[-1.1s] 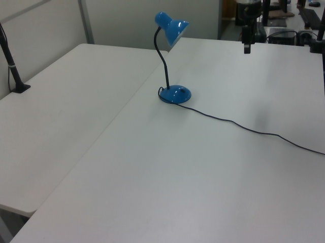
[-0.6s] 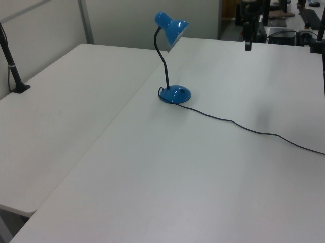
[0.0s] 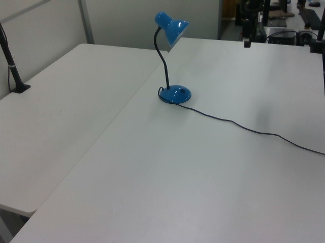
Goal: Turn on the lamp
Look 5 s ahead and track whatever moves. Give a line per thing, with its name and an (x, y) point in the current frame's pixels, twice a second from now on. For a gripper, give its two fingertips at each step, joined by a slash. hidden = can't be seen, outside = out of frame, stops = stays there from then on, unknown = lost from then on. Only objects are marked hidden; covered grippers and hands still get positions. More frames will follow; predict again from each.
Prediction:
gripper: (253, 38)/(248, 47) (251, 44)/(248, 49) (238, 49)/(238, 49) (209, 69)/(208, 69) (205, 72)/(204, 72) (194, 81)/(194, 81) (186, 85)/(186, 85) (182, 88)/(182, 88) (181, 88)/(181, 88) (180, 88)/(179, 89) (176, 83)/(176, 84)

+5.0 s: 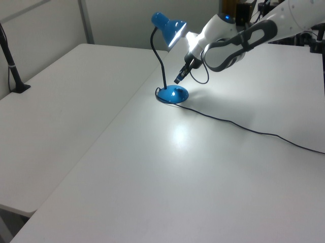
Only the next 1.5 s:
gripper: (176, 82)/(176, 82) (200, 80)/(200, 81) (243, 62)/(239, 66) (254, 42)/(246, 52)

